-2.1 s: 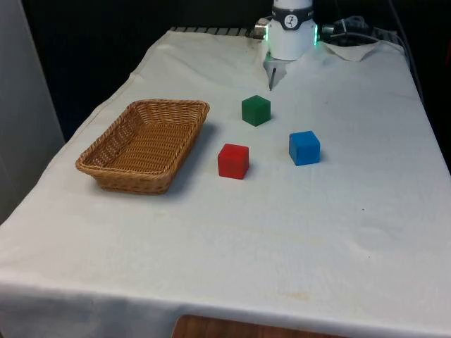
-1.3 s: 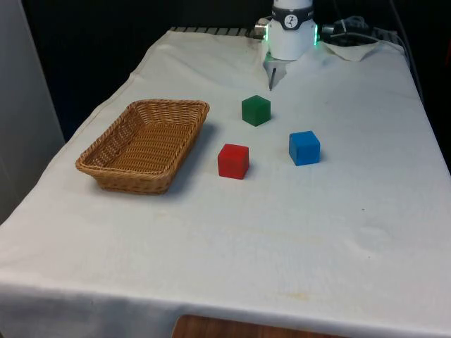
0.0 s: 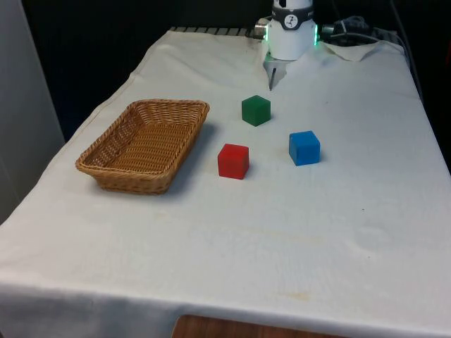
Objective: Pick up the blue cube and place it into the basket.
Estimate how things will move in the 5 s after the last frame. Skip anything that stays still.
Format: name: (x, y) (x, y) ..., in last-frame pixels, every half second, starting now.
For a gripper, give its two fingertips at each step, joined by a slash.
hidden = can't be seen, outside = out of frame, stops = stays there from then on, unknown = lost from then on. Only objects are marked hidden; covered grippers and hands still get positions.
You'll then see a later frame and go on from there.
black two-finger gripper: (283, 7)/(335, 5) (282, 19)/(334, 17) (277, 41)/(329, 38) (278, 61)/(328, 58) (281, 77)/(331, 74) (283, 87)/(332, 84) (285, 101)/(334, 97) (286, 120)/(333, 116) (286, 135)/(332, 130) (286, 147)/(330, 142) (287, 156)/(329, 151)

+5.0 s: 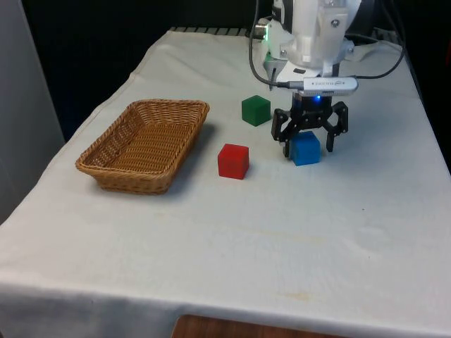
blue cube: (304, 148) (304, 148) (309, 147) (310, 138) (310, 117) (310, 99) (310, 83) (302, 84) (276, 88) (251, 93) (230, 95)
black two-finger gripper: (287, 156)/(329, 151) (287, 156)/(329, 151) (295, 160)/(321, 156) (295, 150)/(322, 146) (294, 130)/(323, 126) (293, 112)/(324, 109) (292, 96)/(324, 94) (283, 97)/(315, 94) (259, 101)/(290, 100) (235, 106)/(266, 105) (215, 107)/(245, 107)

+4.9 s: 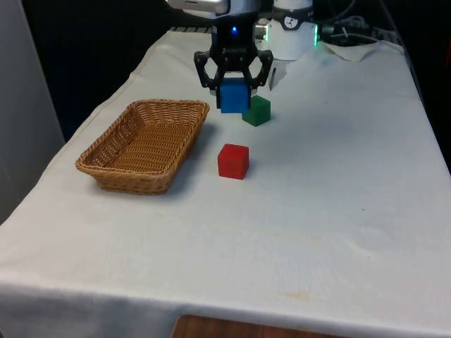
blue cube: (234, 95) (215, 94) (196, 94) (177, 96) (159, 98) (144, 101) (142, 113) (144, 125) (147, 140) stops
black two-finger gripper: (218, 108)/(249, 108) (199, 106)/(230, 106) (181, 106)/(211, 107) (163, 106)/(192, 109) (144, 106)/(173, 111) (132, 108)/(158, 114) (132, 118)/(156, 125) (136, 128)/(159, 137) (131, 129)/(167, 138) (128, 126)/(168, 135) (130, 104)/(170, 111)

